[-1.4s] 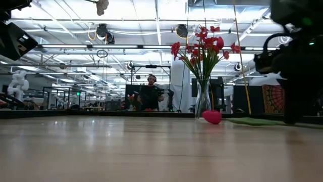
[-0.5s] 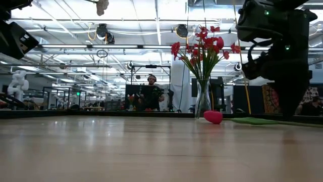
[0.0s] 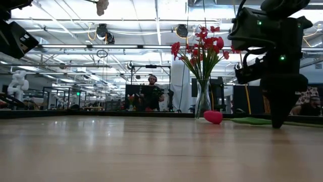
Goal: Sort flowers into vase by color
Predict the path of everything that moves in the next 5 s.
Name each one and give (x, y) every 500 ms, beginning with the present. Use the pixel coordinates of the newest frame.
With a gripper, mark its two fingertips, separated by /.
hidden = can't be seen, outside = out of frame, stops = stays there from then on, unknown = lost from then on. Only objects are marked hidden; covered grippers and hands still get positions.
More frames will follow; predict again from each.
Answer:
pink-red tulip with long stem: (264, 121) (257, 116) (249, 110) (242, 104) (238, 103) (236, 103) (236, 103) (227, 95) (211, 82) (197, 64) (187, 23)
robot's left gripper: (21, 56)/(6, 48) (21, 55)/(6, 48) (27, 68)/(15, 65) (45, 84)/(41, 84) (70, 72)/(70, 72) (83, 62)/(83, 62) (80, 44)/(80, 44) (76, 28)/(76, 28) (77, 42)/(76, 41) stops
robot's right gripper: (277, 129)/(277, 126) (273, 127)/(273, 127) (238, 107)/(239, 107) (234, 106)/(234, 106) (225, 103)/(225, 103) (221, 102)/(221, 102) (221, 102)/(221, 102) (221, 102)/(221, 102) (211, 97)/(211, 97) (189, 55)/(189, 55) (183, 15)/(183, 15)

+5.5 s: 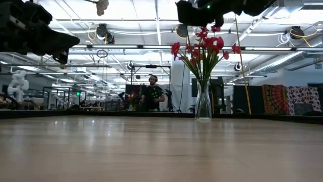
pink-red tulip with long stem: (187, 29) (189, 40) (190, 48) (193, 55) (197, 59) (205, 58) (210, 65) (212, 70) (214, 72) (214, 71) (213, 69)
clear glass vase: (203, 100) (203, 100) (203, 100) (205, 100) (208, 100) (212, 99) (217, 99) stops
bunch of red flowers: (204, 62) (204, 62) (205, 62) (206, 63) (209, 63) (214, 61) (219, 61) (221, 62) stops
robot's right gripper: (184, 24)/(184, 24) (185, 32)/(185, 32) (187, 37)/(187, 37) (190, 48)/(190, 48) (193, 51)/(193, 51) (205, 50)/(205, 50) (209, 56)/(210, 56) (212, 64)/(212, 64) (213, 67)/(213, 67) (211, 68)/(214, 67) (213, 62)/(217, 62)

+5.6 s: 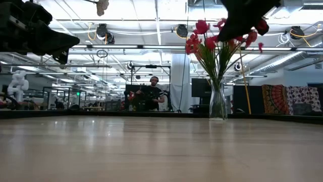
robot's right gripper: (218, 40)/(221, 41) (226, 25)/(226, 25) (226, 40)/(229, 41) (217, 25)/(219, 29) (217, 3)/(218, 9) (249, 29)/(249, 29) (260, 73)/(260, 73) (262, 84)/(262, 84) (252, 78)/(252, 78) (241, 69)/(241, 69) (242, 53)/(242, 53)

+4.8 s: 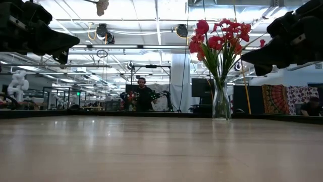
robot's left gripper: (77, 42)/(76, 41) (77, 42)/(76, 41) (77, 42)/(76, 41) (78, 48)/(77, 47) (79, 59)/(78, 58) stops
robot's right gripper: (241, 60)/(240, 60) (246, 36)/(246, 36) (253, 25)/(253, 25) (257, 21)/(257, 21) (256, 31)/(256, 31) (257, 45)/(257, 45) stops

